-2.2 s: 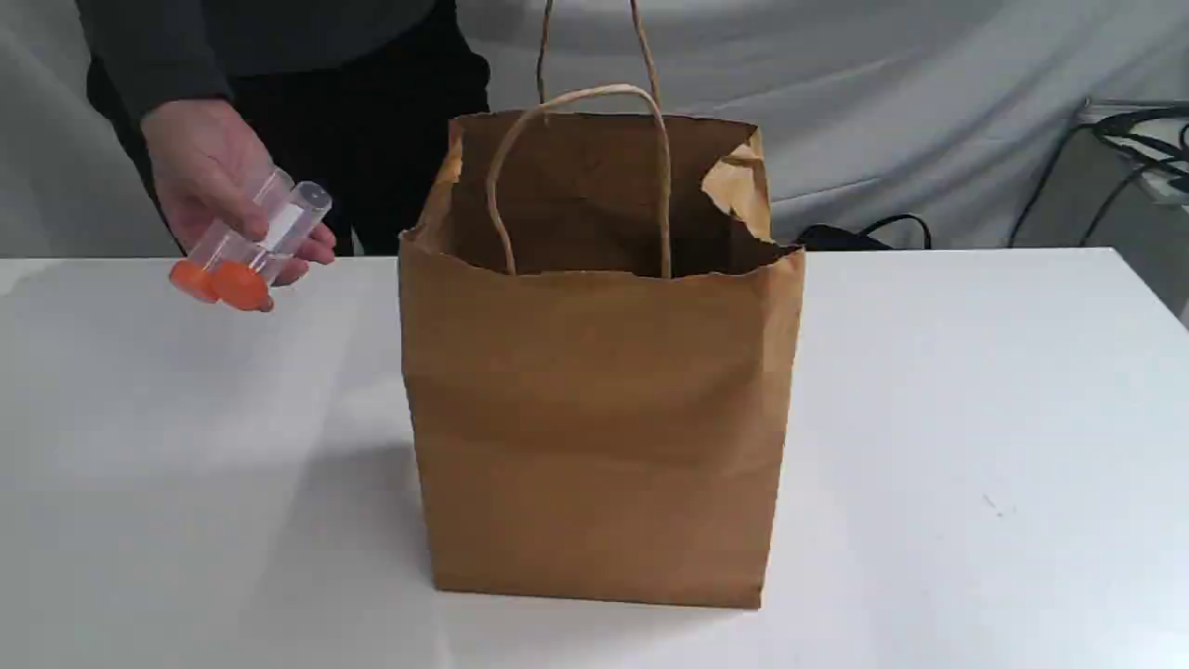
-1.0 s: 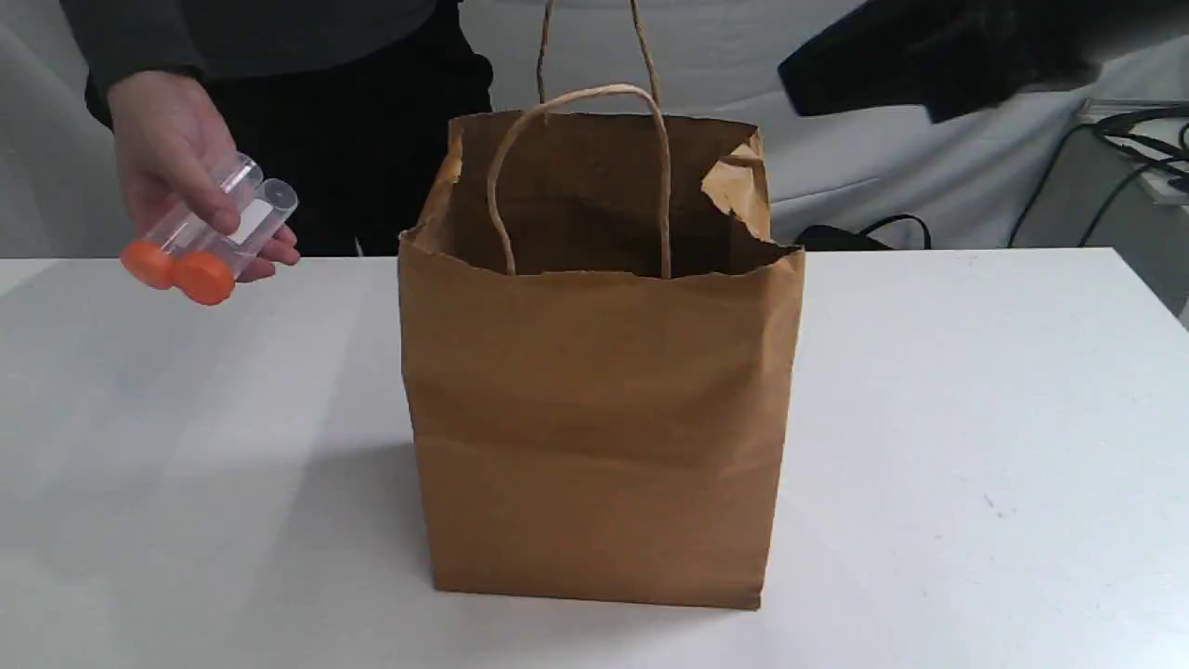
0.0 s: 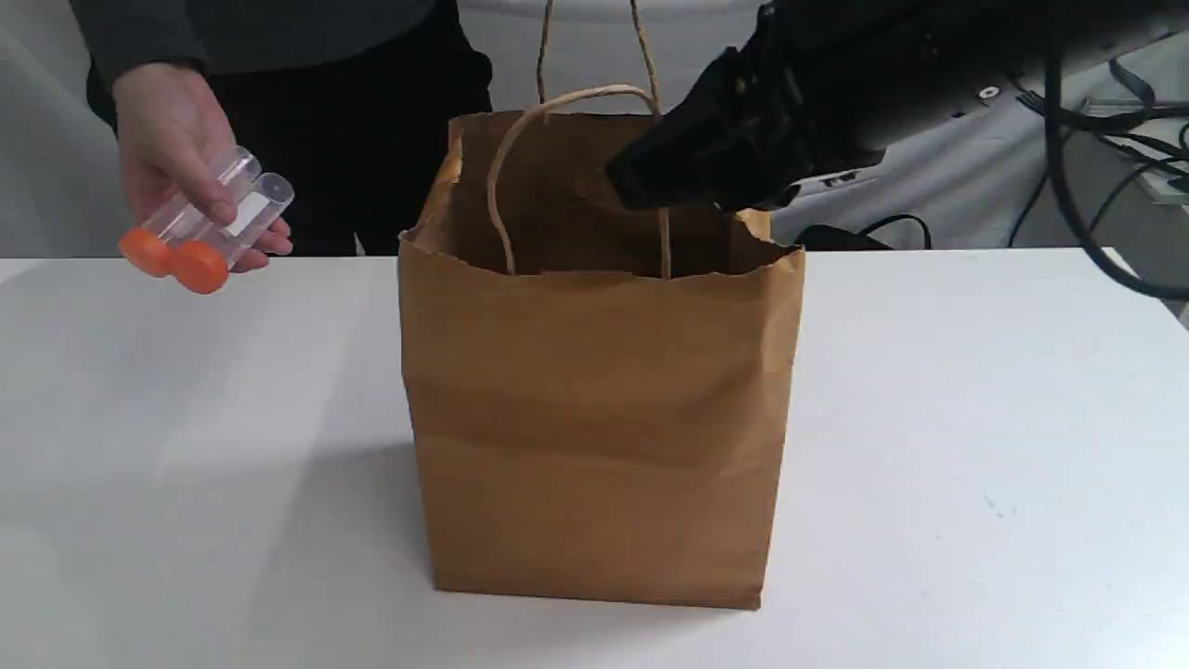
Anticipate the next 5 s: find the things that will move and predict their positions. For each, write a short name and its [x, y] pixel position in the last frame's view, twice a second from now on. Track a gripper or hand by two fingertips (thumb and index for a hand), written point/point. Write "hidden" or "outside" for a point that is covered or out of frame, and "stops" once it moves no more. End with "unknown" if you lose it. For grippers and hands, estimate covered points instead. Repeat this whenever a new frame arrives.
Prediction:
brown paper bag: [602, 362] [602, 360] [602, 359] [602, 359] [602, 359] [602, 359] [603, 358] [607, 353] [610, 348] [638, 350] [672, 353]
clear tube with orange cap: [190, 212] [195, 211] [186, 216] [187, 222] [194, 214] [213, 203] [245, 195] [265, 185] [284, 175] hidden hidden
clear tube with orange cap: [230, 236] [235, 237] [222, 243] [218, 251] [224, 243] [244, 230] [277, 221] [296, 213] [316, 204] hidden hidden
left gripper: outside outside outside outside outside outside [511, 89]/[466, 119] [524, 108]/[476, 139] [536, 126]/[485, 159] [521, 137]/[477, 167] [498, 145]/[464, 171]
right gripper: [613, 186]/[721, 227] [624, 170]/[720, 208] [630, 160]/[719, 197] [630, 160]/[719, 197] [630, 160]/[719, 197] [630, 160]/[717, 195] [630, 159]/[715, 192] [629, 157]/[711, 189] [628, 155]/[707, 185] outside outside
hand on the left: [227, 217]/[288, 232] [230, 216]/[309, 222] [213, 223]/[302, 230] [208, 235]/[289, 246] [215, 226]/[290, 237] [236, 213]/[308, 223] [269, 204]/[337, 212] [288, 195]/[351, 202] [307, 186]/[365, 192] outside outside

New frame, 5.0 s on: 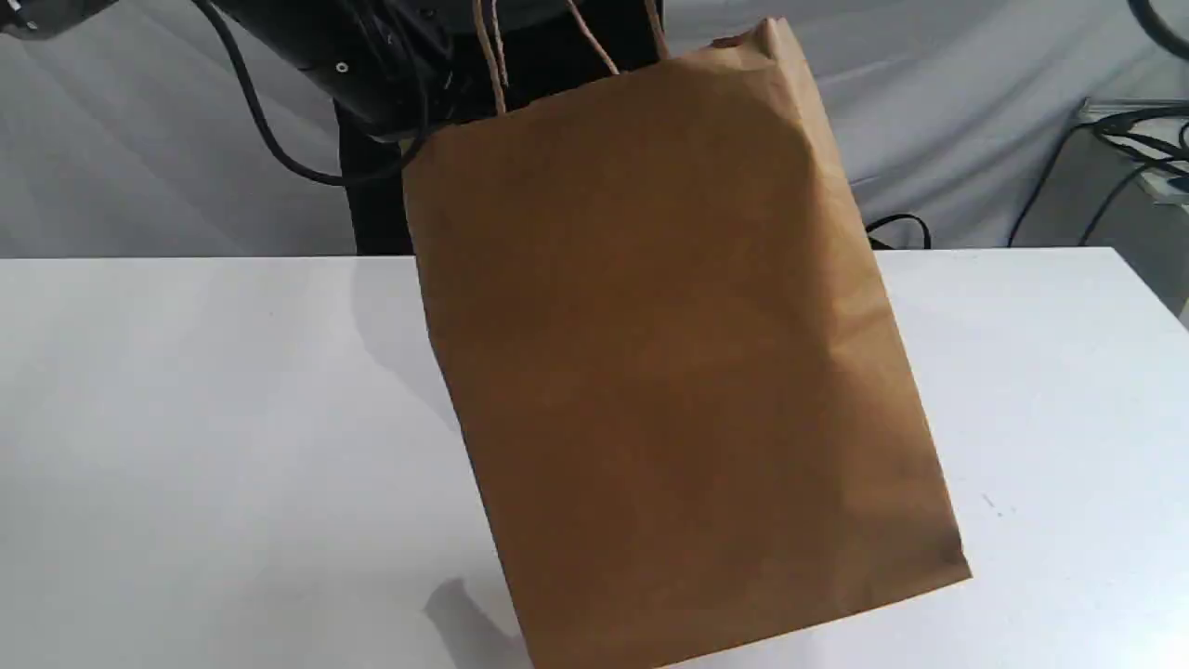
brown paper bag: [672, 353] [660, 360] [647, 367] [604, 383] [572, 395] stops
left gripper: [498, 145]/[464, 171] [495, 140]/[461, 166] [493, 135]/[458, 161] [510, 127]/[472, 153] [526, 126]/[484, 152] [520, 124]/[478, 148] [470, 74]/[434, 100] [424, 28]/[394, 56] outside outside [130, 106]/[72, 164]
right gripper: outside outside outside outside [601, 219]/[689, 333] [600, 218]/[684, 328] [598, 211]/[676, 313] [594, 206]/[669, 300] [639, 199]/[726, 303] [707, 184]/[798, 306] [774, 168]/[870, 308]

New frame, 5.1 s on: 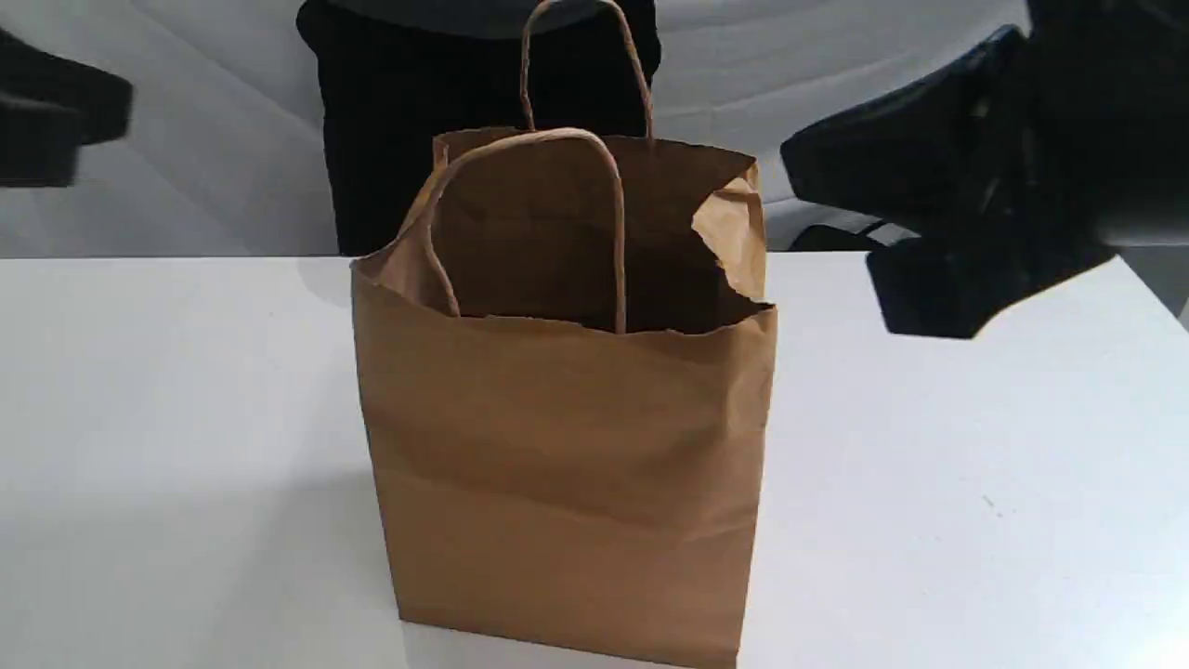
right gripper: [788, 165]/[884, 308] [928, 145]/[997, 247] [1068, 124]/[1110, 186] [1152, 112]/[1178, 149] outside outside outside outside outside outside outside

